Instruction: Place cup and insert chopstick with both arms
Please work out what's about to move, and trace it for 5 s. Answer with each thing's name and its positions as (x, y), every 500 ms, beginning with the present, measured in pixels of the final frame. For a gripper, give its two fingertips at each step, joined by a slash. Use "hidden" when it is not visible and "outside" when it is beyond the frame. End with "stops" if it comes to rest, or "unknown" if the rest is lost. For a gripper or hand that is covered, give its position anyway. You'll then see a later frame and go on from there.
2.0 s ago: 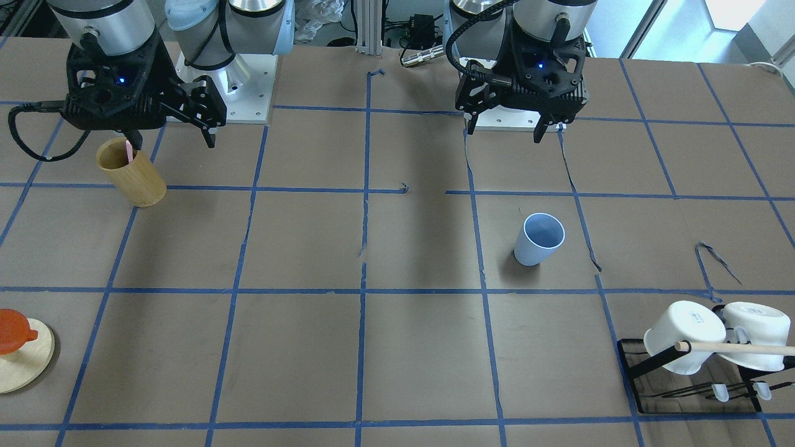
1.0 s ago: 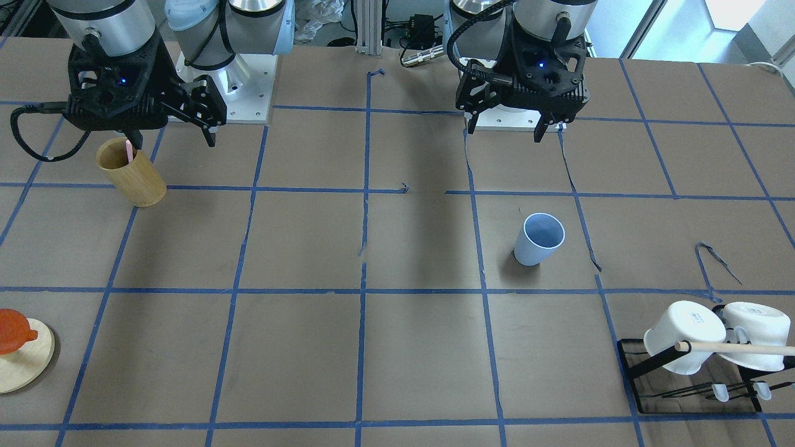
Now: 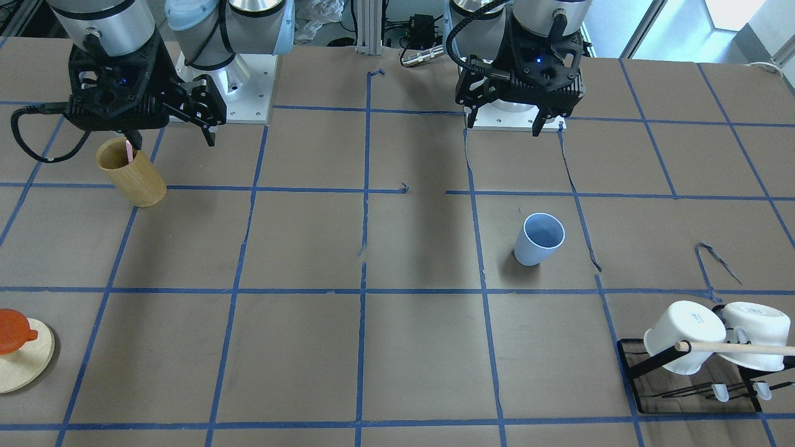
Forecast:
robot's left gripper: (532, 132)/(473, 125) (531, 131)/(472, 124) (531, 131)/(473, 124) (532, 131)/(473, 125) (536, 132)/(477, 126) (540, 133)/(481, 127) (543, 134)/(484, 128) (543, 134)/(484, 128) (546, 153)/(489, 148) (546, 220)/(498, 220) (551, 226)/(505, 226)
robot's right gripper: (209, 141)/(143, 144) (209, 140)/(143, 143) (209, 140)/(143, 143) (210, 140)/(143, 143) (211, 141)/(145, 144) (209, 141)/(143, 144) (199, 144)/(133, 153) (129, 146)/(71, 166) (113, 148)/(63, 180) (111, 146)/(68, 182) (130, 139)/(90, 173)

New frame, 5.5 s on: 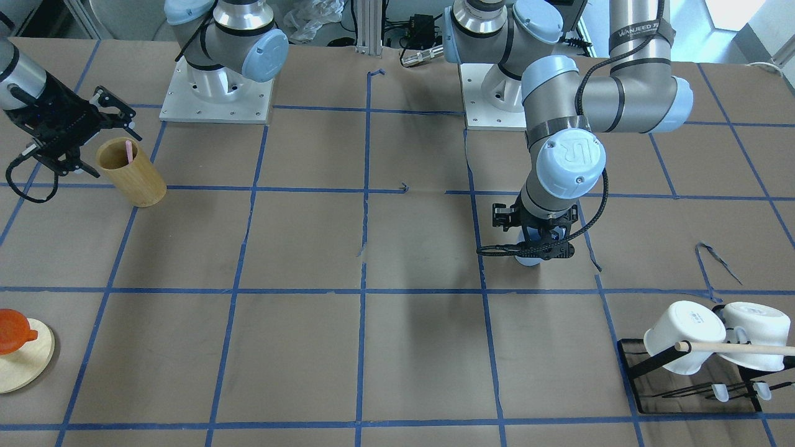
light blue cup: (539, 238) (532, 241) (511, 244) (452, 251) (395, 271) (362, 291) (347, 303) stops
pink chopstick: (134, 168) (133, 170) (132, 171) (133, 171) (130, 163) (100, 145) (71, 132) (82, 138) (171, 175) (276, 220) (308, 237)
tan wooden holder cup: (132, 171) (132, 171) (132, 171) (132, 171) (145, 167) (148, 163) stops
robot's left gripper: (535, 227)/(508, 226) (522, 228)/(519, 227) (499, 233)/(497, 233) (423, 242)/(421, 242) (350, 278)/(348, 278) (330, 294)/(322, 296) (347, 288)/(306, 296) (377, 231)/(315, 228) (471, 154)/(411, 150) (539, 129)/(480, 127) (554, 135)/(495, 130)
robot's right gripper: (145, 141)/(108, 172) (146, 149)/(121, 170) (134, 153)/(121, 163) (129, 153)/(120, 161) (118, 153)/(114, 156) (92, 136)/(88, 139) (52, 125)/(47, 128) (49, 122)/(43, 126) (134, 164)/(127, 168) (270, 198)/(264, 202) (329, 234)/(323, 238)

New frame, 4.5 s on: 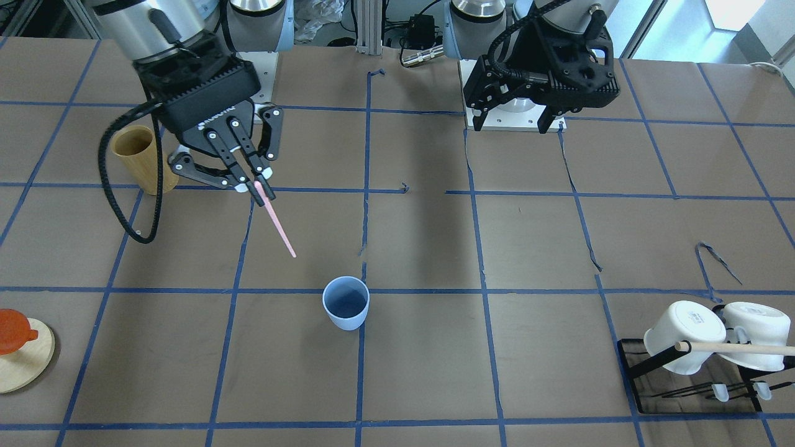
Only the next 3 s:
pink chopstick: (275, 219) (306, 236) (338, 253) (349, 265) (351, 274) stops
robot's left gripper: (537, 129)/(478, 127) (553, 135)/(494, 130) stops
robot's right gripper: (264, 197)/(258, 200) (327, 233)/(321, 237) (347, 236)/(342, 240) (347, 243)/(342, 247) (349, 246)/(340, 253) (360, 231)/(314, 261) (321, 211)/(259, 237)

